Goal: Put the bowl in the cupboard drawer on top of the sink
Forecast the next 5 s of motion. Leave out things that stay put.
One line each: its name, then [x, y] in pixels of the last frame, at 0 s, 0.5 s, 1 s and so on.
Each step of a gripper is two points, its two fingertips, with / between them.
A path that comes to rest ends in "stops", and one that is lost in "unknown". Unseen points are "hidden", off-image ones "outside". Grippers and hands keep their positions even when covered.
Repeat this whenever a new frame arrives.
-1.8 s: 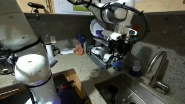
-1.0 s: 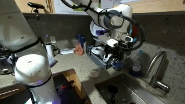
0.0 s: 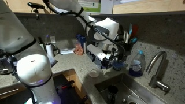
gripper: [102, 68]/[94, 62] [97, 63]/[89, 57] [92, 59]/[84, 55] [91, 60]/[83, 56] [90, 62]/[83, 58] [93, 64]/[85, 61] [91, 68]/[83, 64] [89, 69]/[82, 65] [89, 70]/[81, 67] [90, 72]/[84, 70] [95, 72]/[89, 70]

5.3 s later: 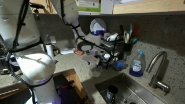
clear plastic bowl: [96, 71] [96, 71] [96, 71] [96, 71] [96, 71] [96, 71] [96, 71] [102, 76] [108, 75] [111, 69] [109, 55]
gripper: [97, 67]/[90, 64] [93, 64]/[85, 62] [91, 68]/[83, 65] [90, 69]/[82, 66] [91, 70]/[83, 67] [92, 70]/[84, 68] [91, 73]/[87, 72] [96, 75]/[95, 75] [101, 75]/[101, 75] [104, 70]/[103, 70] [101, 55]/[100, 55]

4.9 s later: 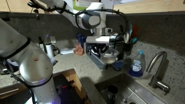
clear plastic bowl: [109, 56] [109, 49] [110, 45] [111, 41] [111, 40] [113, 35] [116, 26] [120, 20] [124, 15] [128, 10] [130, 5]
gripper: [101, 57]/[100, 57] [101, 49]/[100, 49] [101, 43]/[101, 43] [102, 41]/[101, 41] [102, 42]/[101, 42] [104, 37]/[103, 37] [107, 29]/[106, 30] [112, 23]/[111, 23] [117, 18]/[116, 18] [118, 15]/[117, 15] [119, 11]/[118, 11]

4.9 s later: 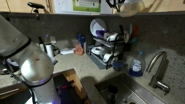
clear plastic bowl: [130, 6] [131, 1] hidden hidden hidden hidden hidden hidden hidden hidden hidden
gripper: [119, 12]/[118, 12] [120, 7]/[119, 8] [121, 5]/[120, 5] outside outside outside outside outside outside outside outside

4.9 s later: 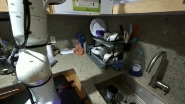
gripper: outside outside outside outside outside outside outside outside outside/[104, 1] [105, 18]/[93, 17] [99, 31]/[87, 29]

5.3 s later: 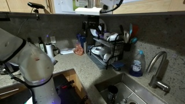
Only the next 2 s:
gripper: [99, 39]/[87, 37] [98, 50]/[88, 47] [99, 58]/[90, 54] [102, 60]/[93, 56] [102, 60]/[94, 56]

